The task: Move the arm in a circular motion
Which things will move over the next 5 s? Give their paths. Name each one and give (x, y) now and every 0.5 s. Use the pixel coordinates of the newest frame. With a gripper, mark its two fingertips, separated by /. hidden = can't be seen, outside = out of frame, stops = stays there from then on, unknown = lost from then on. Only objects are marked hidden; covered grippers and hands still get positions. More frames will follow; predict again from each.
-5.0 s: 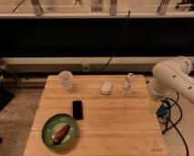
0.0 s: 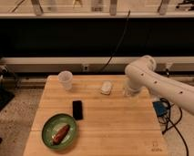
robot's right gripper: (132, 107)/(124, 87) (131, 107)/(123, 87) (130, 107)/(122, 88) (129, 107)/(121, 88) (128, 107)/(120, 89) (128, 109)/(120, 90) (129, 110)/(120, 91) (130, 111)/(121, 92) stops

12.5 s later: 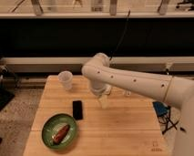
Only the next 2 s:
robot's right gripper: (104, 108)/(91, 92) (97, 118)/(82, 103) (96, 132)/(77, 118) (107, 142)/(85, 127) (123, 143)/(102, 125)

